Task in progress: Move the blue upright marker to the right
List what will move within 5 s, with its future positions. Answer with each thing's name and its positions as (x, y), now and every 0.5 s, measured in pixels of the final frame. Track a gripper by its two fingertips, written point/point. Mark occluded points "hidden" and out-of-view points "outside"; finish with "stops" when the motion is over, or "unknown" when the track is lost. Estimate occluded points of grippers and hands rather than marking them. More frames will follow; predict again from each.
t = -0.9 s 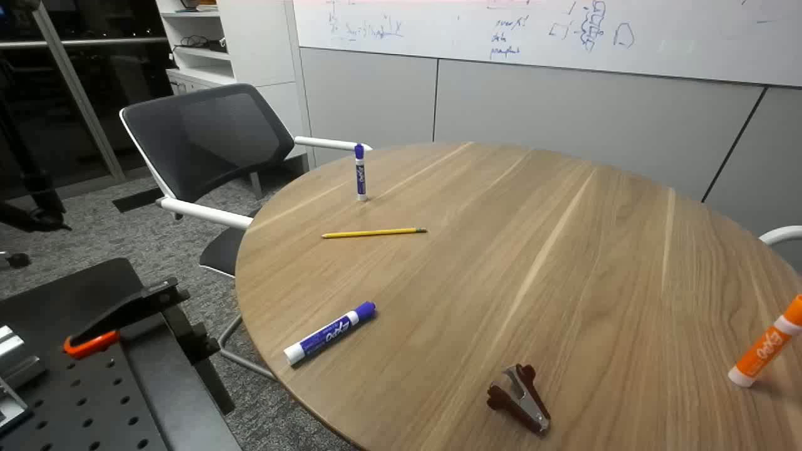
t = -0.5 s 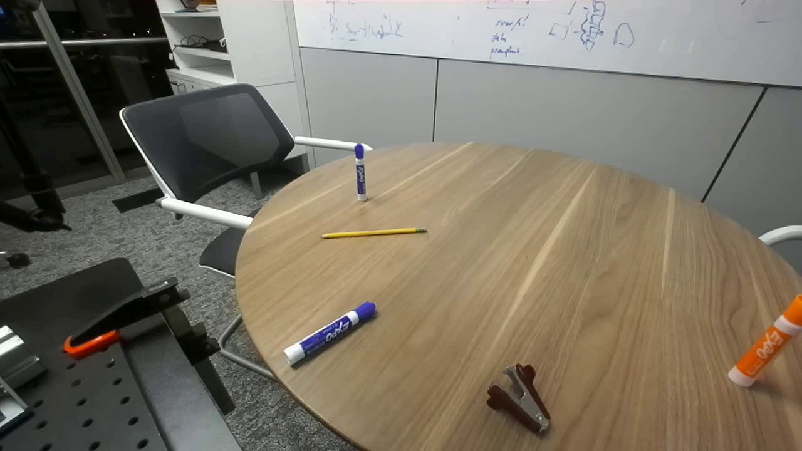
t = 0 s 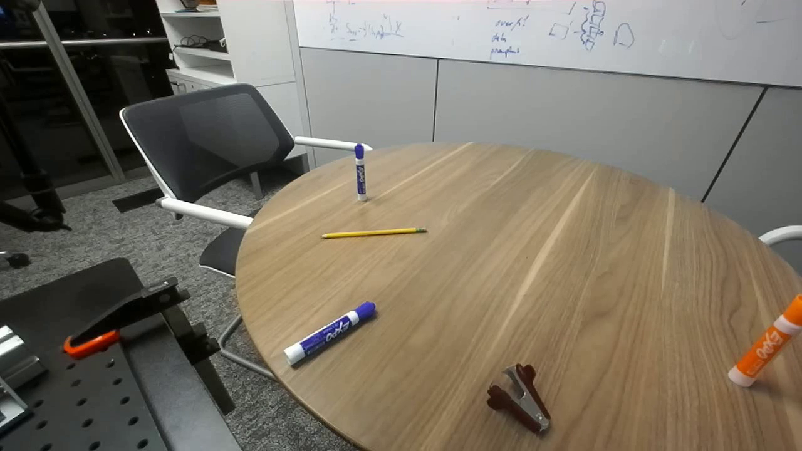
blue Expo marker: (361, 172) (361, 172) (361, 172) (361, 172) (361, 172) (361, 172) (361, 169) (372, 150) (458, 132) (566, 167) (576, 214)
gripper: outside (336, 36)/(294, 51) (321, 117)/(299, 106) (361, 140)/(344, 125) (360, 154)/(345, 140) (362, 160)/(349, 146) (365, 167)/(359, 160) (369, 147)/(366, 144) (461, 107)/(458, 104) (587, 158)/(582, 153) (582, 209)/(578, 203)

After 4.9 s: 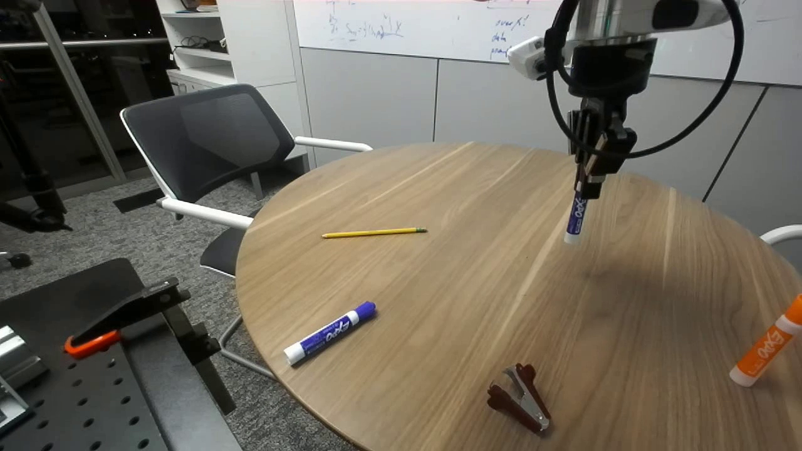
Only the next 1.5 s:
blue Expo marker: (579, 208) (567, 231) (568, 245) (571, 248)
gripper: (589, 200)/(584, 194) (574, 226)/(570, 220) (576, 241)/(572, 234) (581, 238)/(570, 220)

